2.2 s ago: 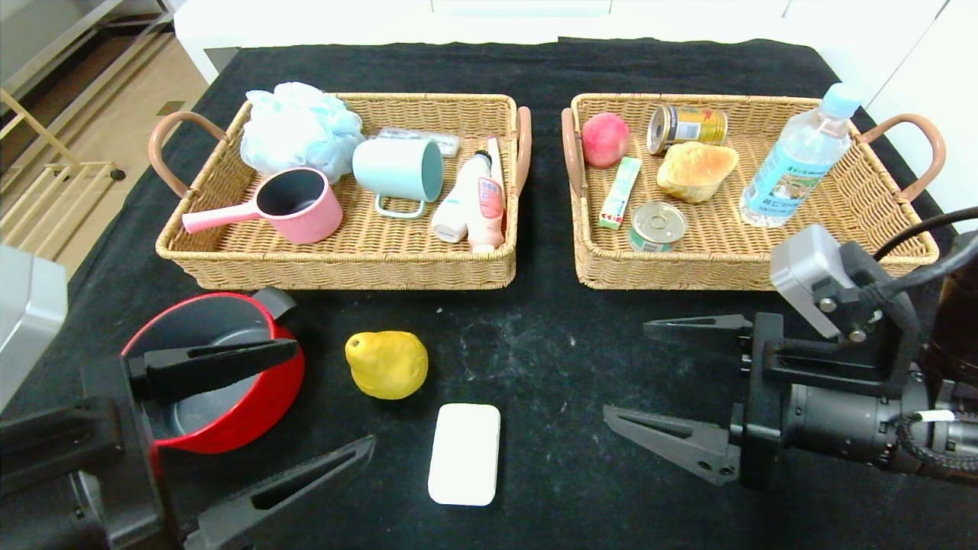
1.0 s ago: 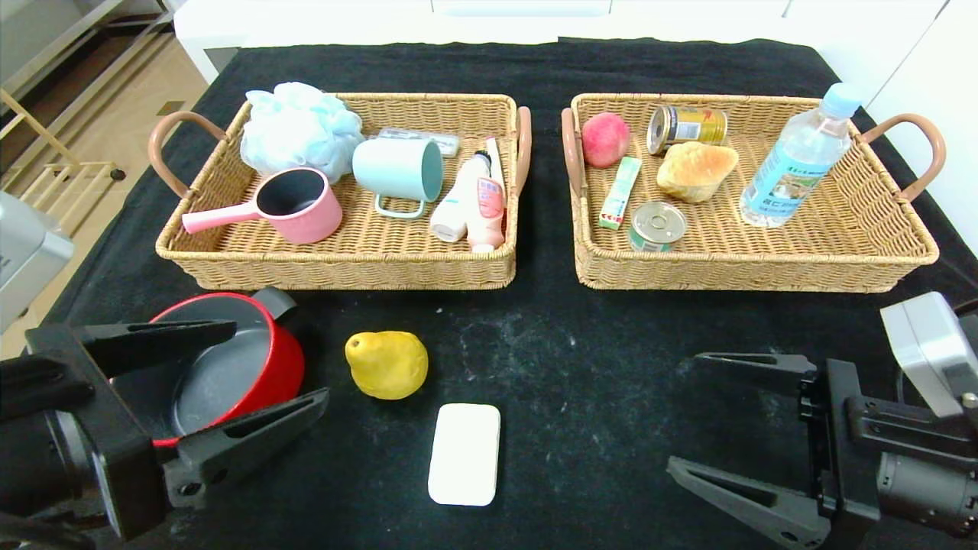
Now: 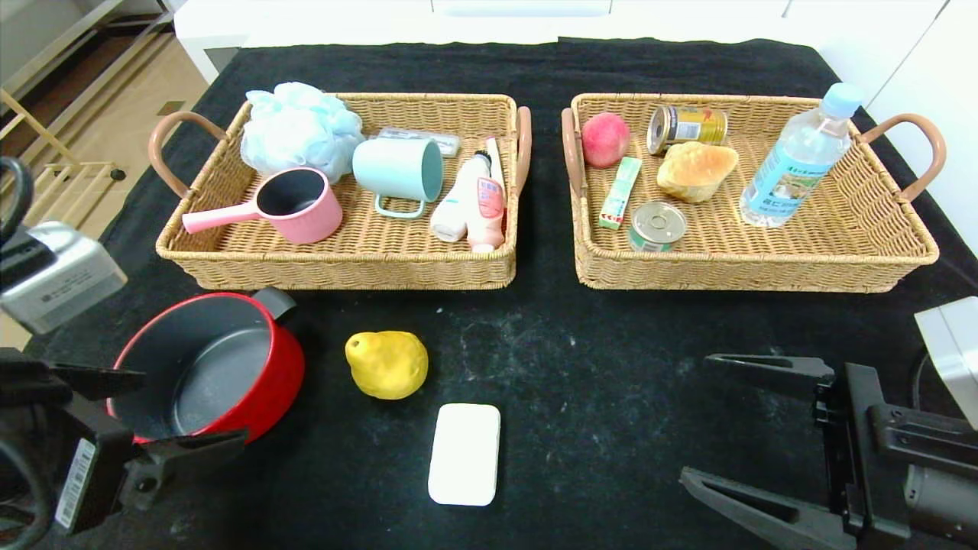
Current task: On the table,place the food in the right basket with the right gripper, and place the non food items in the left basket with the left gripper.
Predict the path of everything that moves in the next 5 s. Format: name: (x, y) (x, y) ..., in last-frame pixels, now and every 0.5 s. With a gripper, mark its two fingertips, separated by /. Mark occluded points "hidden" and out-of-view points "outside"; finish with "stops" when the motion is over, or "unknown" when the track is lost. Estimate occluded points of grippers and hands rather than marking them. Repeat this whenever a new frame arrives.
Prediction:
red pot: (209, 371) (209, 371) (209, 371) (205, 375) (192, 387) (179, 399) (173, 405) (173, 405) (164, 397) (135, 352) (127, 251)
robot's left gripper: (147, 377)/(244, 433) (174, 389)/(268, 435) (200, 380)/(290, 416) (209, 389)/(297, 420) (221, 397)/(291, 421) (251, 406)/(260, 409) (254, 411)/(263, 414) (255, 412)/(263, 414) (248, 405)/(257, 408) (220, 365)/(230, 368) (210, 265)/(220, 267)

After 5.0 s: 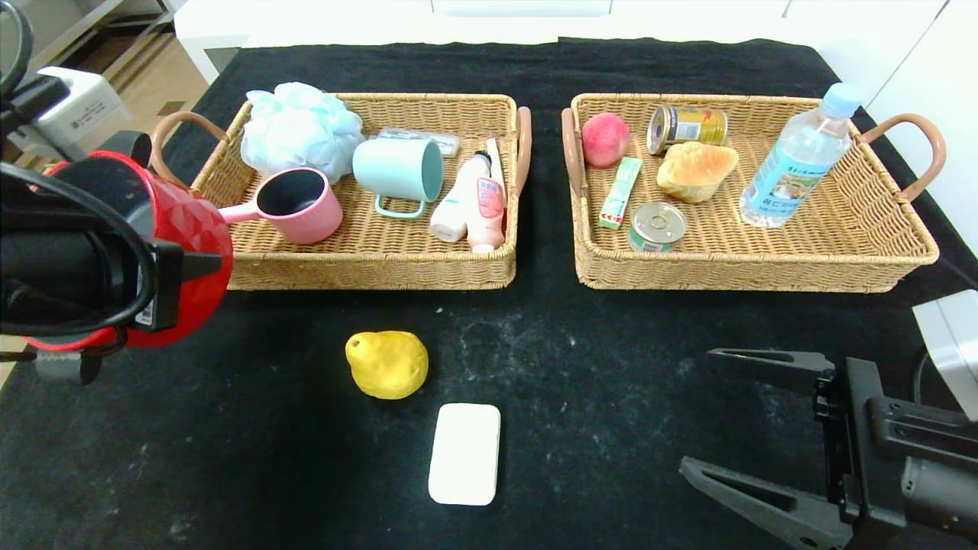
red pot: (127, 251) (200, 165) (278, 140) (340, 131) (362, 156) (371, 189) (369, 192) stops
light blue mug: (399, 173) (399, 173) (399, 173) (399, 173) (404, 162) (407, 146) stops
robot's left gripper: (210, 265)/(220, 267) (269, 180)/(279, 183) (359, 130)/(367, 132) (407, 129)/(415, 131) (414, 141)/(421, 142) (392, 138)/(439, 148) (377, 137)/(446, 152) (352, 146)/(433, 166) (308, 201)/(400, 219) (295, 259)/(387, 285) (294, 314)/(388, 340)

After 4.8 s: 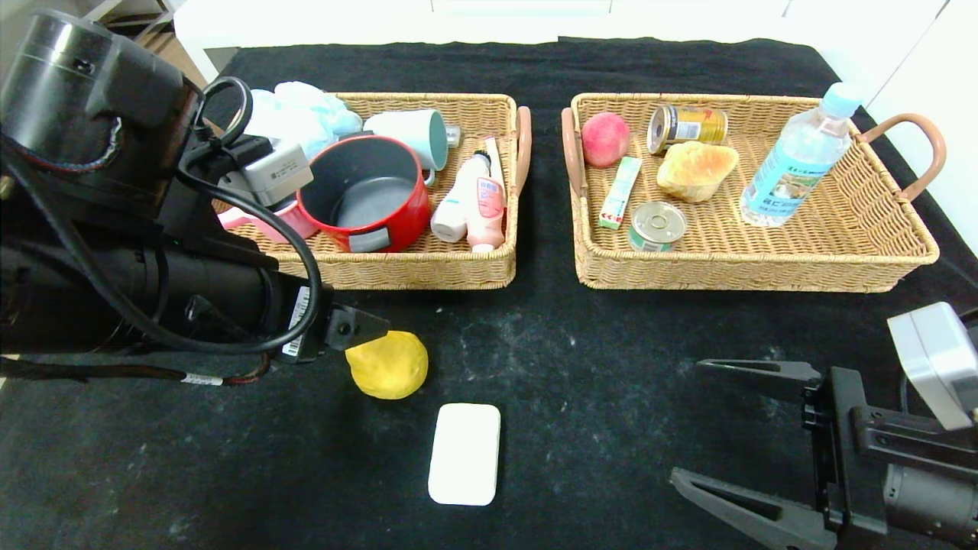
yellow pear: (387, 364) (387, 364) (387, 364) (387, 364) (387, 364) (389, 362) (390, 362) (389, 361) (387, 345) (469, 323) (560, 307)
robot's left gripper: (294, 294)/(386, 320) (308, 336)/(401, 361) (332, 353)/(420, 380) (346, 356)/(431, 381) (356, 354)/(439, 378) (357, 359)/(435, 382) (369, 363)/(424, 379) (369, 363)/(424, 379) (364, 350)/(420, 366) (425, 320)/(483, 338) (529, 306)/(593, 328)
robot's right gripper: (681, 489)/(700, 379) (681, 492)/(699, 381) (681, 493)/(699, 382) (681, 495)/(699, 383) (682, 495)/(699, 382) (683, 493)/(700, 381) (683, 493)/(700, 381) (683, 493)/(701, 380) (707, 486)/(721, 366) (742, 425)/(760, 317) (804, 386)/(820, 281)

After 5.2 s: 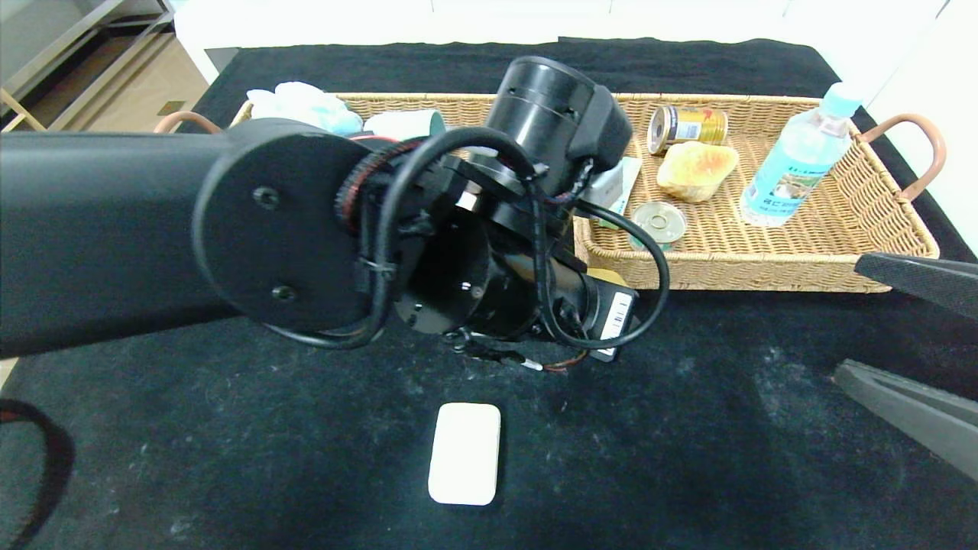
yellow pear: (599, 302) (632, 347) (636, 361) (636, 360) (636, 359) (621, 354) stops
robot's left gripper: (565, 302)/(630, 325) (608, 340)/(668, 369) (611, 354)/(670, 384) (600, 348)/(675, 387) (582, 350)/(666, 395) (541, 327)/(630, 367) (463, 328)/(556, 351) (427, 359)/(528, 373) (408, 408)/(512, 426) (418, 423)/(520, 449) (419, 446)/(517, 468)
robot's right gripper: (847, 382)/(855, 273) (916, 381)/(908, 258) (907, 395)/(898, 269) (901, 398)/(893, 273) (903, 398)/(894, 272) (885, 400)/(880, 278) (838, 414)/(842, 298) (826, 421)/(830, 305) (818, 427)/(822, 311) stops

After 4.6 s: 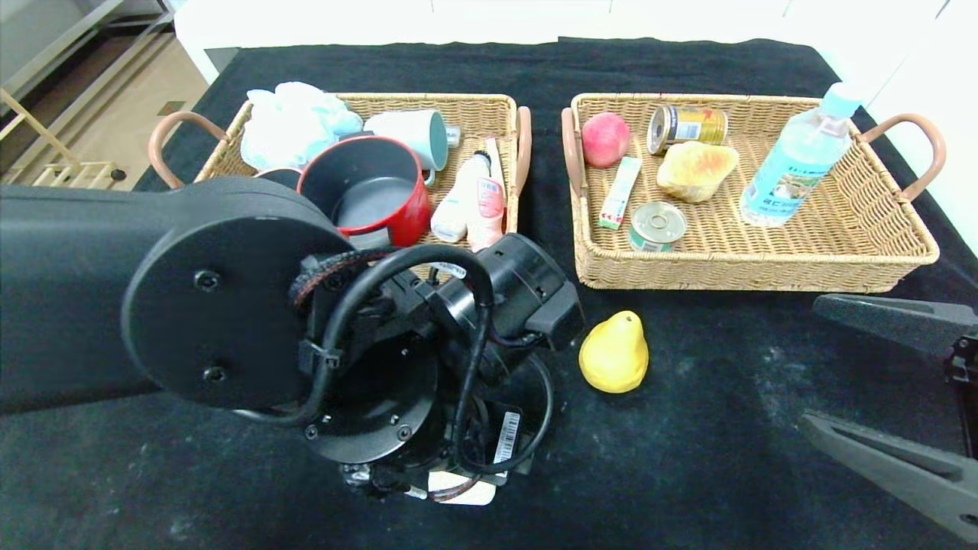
white soap bar: (465, 454) (465, 454) (465, 454) (465, 454) (465, 454) (460, 437) (437, 368) (430, 274) (434, 231) (439, 191) (441, 198)
robot's left gripper: (420, 427)/(520, 453) (419, 448)/(517, 470) (435, 456)/(501, 471) (440, 459)/(496, 473) (440, 460)/(496, 473) (435, 439)/(492, 452) (414, 371)/(472, 380) (407, 276)/(462, 280) (415, 222)/(467, 223) (423, 189)/(473, 190) (418, 196)/(484, 198)
robot's right gripper: (816, 432)/(820, 313) (815, 434)/(819, 315) (815, 436)/(819, 316) (810, 434)/(815, 316) (806, 437)/(812, 319) stops

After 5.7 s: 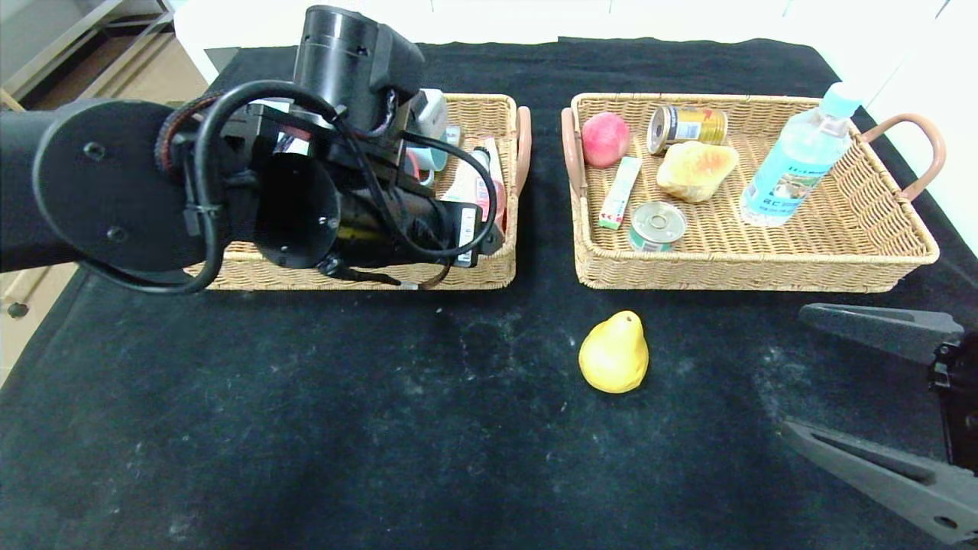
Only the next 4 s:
robot's left gripper: (421, 230)/(502, 240) (436, 282)/(516, 315) (403, 348)/(474, 420) (377, 352)/(446, 422) (369, 342)/(440, 411) (361, 330)/(434, 398) (363, 333)/(434, 402) stops
robot's right gripper: (796, 438)/(805, 323) (774, 438)/(787, 329) (753, 431)/(775, 332) (729, 409)/(767, 323) (668, 370)/(758, 308) (577, 336)/(685, 318) (568, 354)/(667, 344) (568, 358)/(660, 353) (560, 351)/(649, 349)

